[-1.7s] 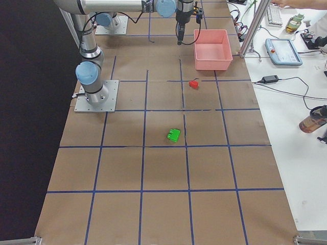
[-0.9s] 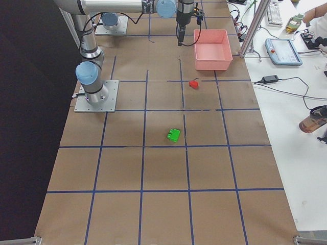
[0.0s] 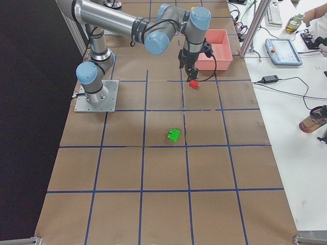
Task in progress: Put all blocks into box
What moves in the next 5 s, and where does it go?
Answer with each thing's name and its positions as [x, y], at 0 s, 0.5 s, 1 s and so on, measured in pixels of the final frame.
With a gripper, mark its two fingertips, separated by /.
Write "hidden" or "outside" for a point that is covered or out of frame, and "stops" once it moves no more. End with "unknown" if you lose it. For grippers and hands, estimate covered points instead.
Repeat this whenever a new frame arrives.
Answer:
green block: [174, 135] [174, 135] [174, 135] [174, 135] [174, 135] [174, 135] [173, 136] [174, 135] [180, 126] [186, 117] [200, 93]
blue block: hidden hidden hidden [171, 10] [172, 10] [178, 11] [185, 12] [191, 14] [197, 24] [203, 34] hidden
robot's left gripper: outside [173, 0]/[176, 5] [171, 5]/[174, 11] [169, 7]/[171, 12] [167, 9]/[170, 14] [168, 10]/[170, 13] [176, 9]/[177, 13] [189, 12]/[189, 16] [198, 22]/[195, 26] [204, 33]/[200, 37] [207, 37]/[203, 42]
robot's right gripper: [182, 69]/[188, 81] [178, 96]/[187, 109] [175, 118]/[186, 130] [172, 129]/[185, 137] [169, 132]/[182, 139] [164, 134]/[177, 141] [164, 135]/[177, 142] [169, 137]/[175, 140] [172, 134]/[177, 137] [184, 117]/[189, 121] [198, 94]/[203, 98]

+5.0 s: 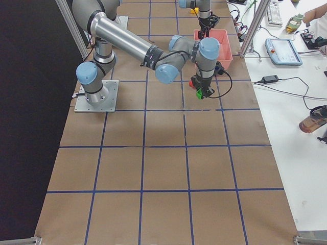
green block: [200, 93] [208, 71] [215, 48] [212, 44] [207, 51] hidden hidden hidden hidden hidden hidden
yellow block: [194, 10] hidden hidden hidden hidden hidden hidden [194, 10] [197, 9] [200, 9] [203, 16]
robot's left gripper: [207, 37]/[203, 42] [208, 24]/[203, 31] [201, 5]/[200, 11] outside/[194, 5] [194, 1]/[192, 7] [196, 4]/[194, 10] [196, 7]/[194, 13] [196, 8]/[194, 14] [195, 10]/[194, 14] [200, 11]/[199, 13] [208, 14]/[207, 16]
robot's right gripper: [198, 94]/[203, 98] [205, 73]/[208, 77] [212, 50]/[214, 54] [209, 44]/[209, 47] [209, 43]/[210, 50] [210, 40]/[212, 50] [209, 51]/[211, 62] [203, 61]/[202, 71] [198, 72]/[194, 81] [197, 77]/[192, 86] [193, 80]/[190, 87]

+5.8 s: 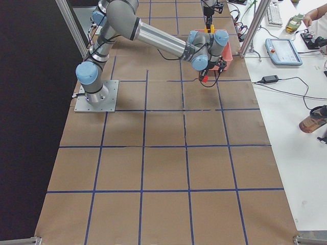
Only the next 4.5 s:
red block: [204, 79] [211, 62] [216, 52] [215, 56] [215, 59] hidden hidden hidden hidden hidden
yellow block: [209, 30] [209, 36] [209, 41] hidden hidden [209, 41] stops
robot's left gripper: [210, 30]/[209, 33] [207, 23]/[206, 29] [194, 6]/[193, 12] outside outside outside outside stops
robot's right gripper: [202, 77]/[201, 80] [212, 63]/[211, 66] [213, 46]/[212, 49] [210, 47]/[210, 50] [211, 46]/[210, 54] [208, 41]/[209, 51] [198, 39]/[199, 50] [181, 36]/[181, 47] [178, 35]/[176, 45] [178, 35]/[176, 45]

